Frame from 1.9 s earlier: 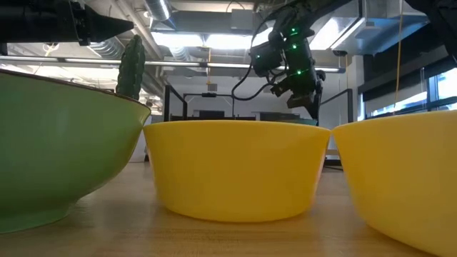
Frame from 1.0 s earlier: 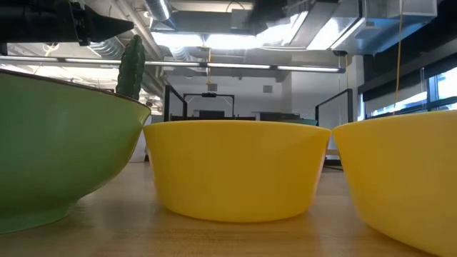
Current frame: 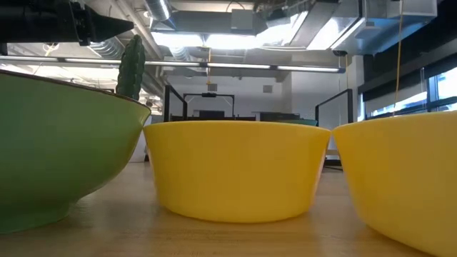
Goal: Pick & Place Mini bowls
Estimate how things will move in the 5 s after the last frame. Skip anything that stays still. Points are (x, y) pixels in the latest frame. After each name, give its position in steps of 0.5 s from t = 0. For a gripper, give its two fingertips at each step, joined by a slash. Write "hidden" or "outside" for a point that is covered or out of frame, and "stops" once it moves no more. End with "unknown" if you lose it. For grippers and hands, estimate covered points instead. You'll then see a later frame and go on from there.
robot's left gripper: (134, 26)/(134, 26) (134, 24)/(134, 24) (134, 23)/(134, 23) (134, 23)/(134, 23) (139, 46)/(139, 46) (136, 68)/(136, 68) (69, 84)/(64, 82) (47, 117)/(25, 116) (65, 124)/(44, 123) (80, 125)/(59, 122) (63, 150)/(33, 154)
robot's right gripper: outside outside (380, 22)/(380, 22) (377, 29)/(376, 30) (377, 28)/(376, 28) (378, 26)/(377, 26) (379, 11)/(378, 12) (378, 23)/(377, 24) stops

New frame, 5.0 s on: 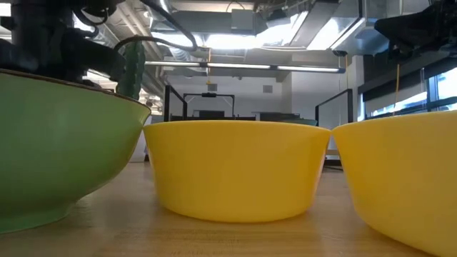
small green bowl with red pattern: hidden hidden hidden hidden (235, 32) (221, 96) (212, 107) (213, 119) (211, 126) hidden hidden
robot's left gripper: (63, 150)/(33, 154) (56, 150)/(52, 150) (143, 61)/(143, 61) outside (222, 49)/(222, 48) (216, 95)/(216, 95) (210, 104)/(210, 104) (210, 115)/(210, 115) (210, 125)/(210, 125) (208, 126)/(209, 126) (209, 113)/(210, 114)

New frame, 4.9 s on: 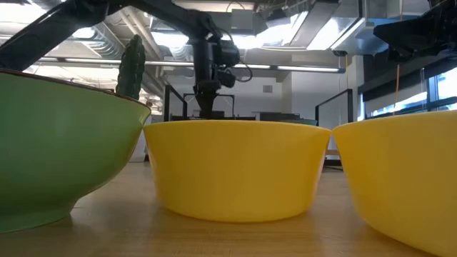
robot's left gripper: (208, 118)/(209, 119) (215, 101)/(214, 102) (213, 114)/(213, 114) (210, 128)/(210, 128) (215, 112)/(215, 112) (216, 60)/(216, 60) outside (158, 28)/(158, 28) (161, 44)/(161, 44) (176, 59)/(176, 59) (170, 115)/(162, 117)
robot's right gripper: (377, 31)/(376, 32) (377, 31)/(376, 32) (377, 31)/(376, 32) (377, 31)/(376, 32) (377, 31)/(376, 32) (377, 31)/(376, 32) (377, 31)/(376, 32) (377, 31)/(376, 32) (376, 36)/(375, 36) (373, 38)/(372, 39) (373, 43)/(372, 44)

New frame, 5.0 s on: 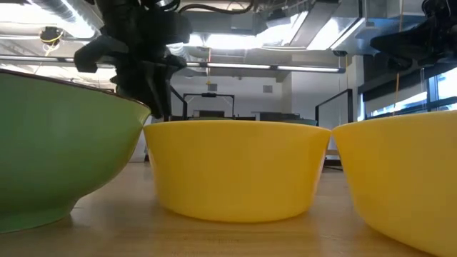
small plain green bowl: hidden hidden hidden hidden hidden hidden (190, 51) (176, 16) (194, 11) (212, 66) (217, 101)
robot's left gripper: (170, 115)/(162, 117) (170, 123)/(146, 132) (173, 147)/(153, 160) (175, 151)/(157, 161) (167, 155)/(163, 157) (165, 149)/(165, 150) (174, 60)/(173, 60) (168, 18)/(167, 19) (202, 20)/(202, 20) (222, 85)/(222, 85) (217, 102)/(217, 102)

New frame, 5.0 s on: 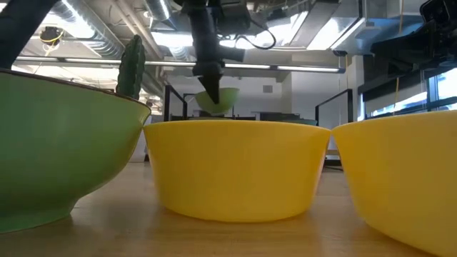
small plain green bowl: (217, 101) (216, 102) (214, 104) (212, 109) (210, 114) (208, 116) stops
robot's left gripper: (217, 102)/(217, 102) (214, 103)/(214, 103) (213, 108)/(213, 108) (211, 121)/(211, 121) (206, 119)/(205, 121) (204, 109)/(201, 111) (205, 103)/(202, 106) (212, 93)/(211, 95) (225, 96)/(225, 96) (214, 111)/(214, 111) (217, 113)/(217, 113)

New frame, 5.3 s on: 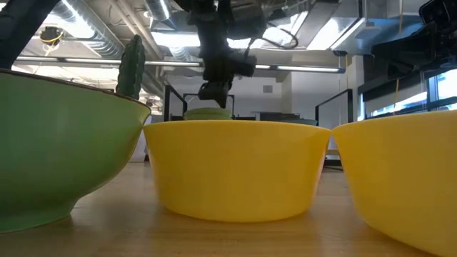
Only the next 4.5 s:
robot's left gripper: (224, 107)/(224, 107) (235, 109)/(235, 109) (235, 111)/(235, 111) (232, 114)/(232, 114) (232, 49)/(232, 49) (171, 16)/(171, 16) outside (133, 44)/(133, 44) stops
robot's right gripper: (375, 51)/(373, 52) (375, 51)/(374, 52) (375, 51)/(373, 52) (375, 51)/(374, 52) (375, 52)/(374, 52) (376, 50)/(375, 51) (391, 23)/(389, 24) (381, 36)/(381, 36) (384, 34)/(383, 34) (384, 33)/(383, 34)

